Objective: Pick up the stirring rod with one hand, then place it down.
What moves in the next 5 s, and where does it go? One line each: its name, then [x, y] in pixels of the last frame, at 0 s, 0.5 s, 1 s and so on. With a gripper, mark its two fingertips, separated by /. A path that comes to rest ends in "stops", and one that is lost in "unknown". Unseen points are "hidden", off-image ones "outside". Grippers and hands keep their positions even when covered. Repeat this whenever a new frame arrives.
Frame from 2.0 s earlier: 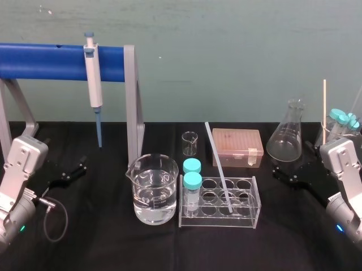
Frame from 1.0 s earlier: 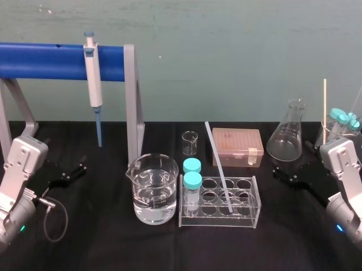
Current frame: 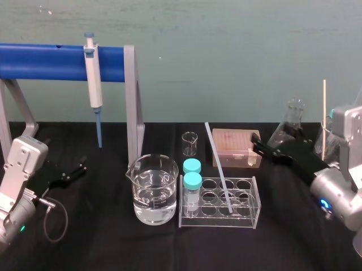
white stirring rod: [219, 167] [219, 167] [219, 167] [219, 167] [219, 167] [220, 162] [222, 155] [228, 144] [250, 111] [259, 98] [258, 99]
robot's right gripper: [251, 135]/[281, 125] [207, 132]/[233, 125] [194, 143]/[220, 134] [194, 145]/[219, 135] [198, 143]/[214, 137] [205, 141]/[210, 139] [207, 133]/[210, 132] [213, 121]/[216, 119] [243, 75]/[245, 74] [252, 69]/[255, 68] [250, 71]/[253, 70]

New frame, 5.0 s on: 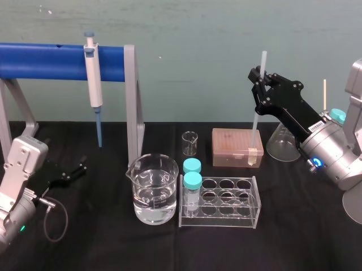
white stirring rod: [258, 99] [257, 102] [256, 104] [257, 105] [258, 106] [250, 115] [242, 130] [237, 139] [233, 145] [230, 154] [228, 163]
robot's right gripper: [250, 71]/[253, 70] [248, 74]/[251, 73] [247, 76]/[250, 75] [249, 77]/[251, 76] [249, 79]/[251, 78] [239, 87]/[241, 85] [234, 106]/[236, 104] [228, 113]/[230, 112] [222, 122]/[224, 120] [218, 132]/[220, 130] [218, 140]/[220, 139]

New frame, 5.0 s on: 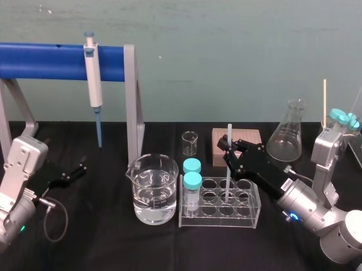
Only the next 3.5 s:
white stirring rod: [228, 163] [225, 164] [222, 165] [220, 166] [218, 167] [216, 168] stops
robot's right gripper: [218, 140]/[220, 139] [220, 144]/[222, 142] [220, 144]/[222, 142] [213, 146]/[225, 136] [208, 151]/[230, 133] [254, 123]/[283, 116] [272, 137]/[303, 135] [273, 137]/[304, 134]

